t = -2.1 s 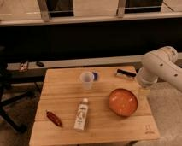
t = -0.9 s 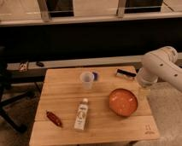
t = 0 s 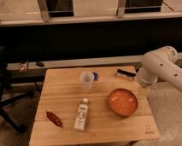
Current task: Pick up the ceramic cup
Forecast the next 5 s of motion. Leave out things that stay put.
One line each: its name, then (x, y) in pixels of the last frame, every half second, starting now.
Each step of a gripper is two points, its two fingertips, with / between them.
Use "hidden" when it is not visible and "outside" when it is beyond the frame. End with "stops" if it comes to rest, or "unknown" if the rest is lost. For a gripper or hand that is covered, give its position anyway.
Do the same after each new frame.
robot's right gripper: (140, 106)/(135, 85) (133, 99)/(126, 78) (128, 93)/(120, 74) (124, 91)/(116, 72) (119, 90)/(109, 72) (111, 90)/(101, 72) (106, 91)/(96, 74) (102, 92)/(93, 76) (99, 93)/(89, 77) (97, 93)/(87, 78) (95, 94)/(85, 79)

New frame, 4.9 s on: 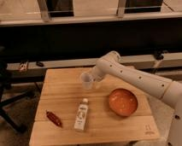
translucent plastic cup: (87, 80) (87, 80) (87, 80) (86, 80) (86, 78) (86, 76) (86, 75) stops
robot's right gripper: (96, 94)/(86, 79) (94, 95)/(84, 80) (93, 96)/(83, 82) (90, 94)/(85, 87) (88, 91)/(87, 89) (89, 89)/(87, 87) (89, 87)/(88, 85) stops

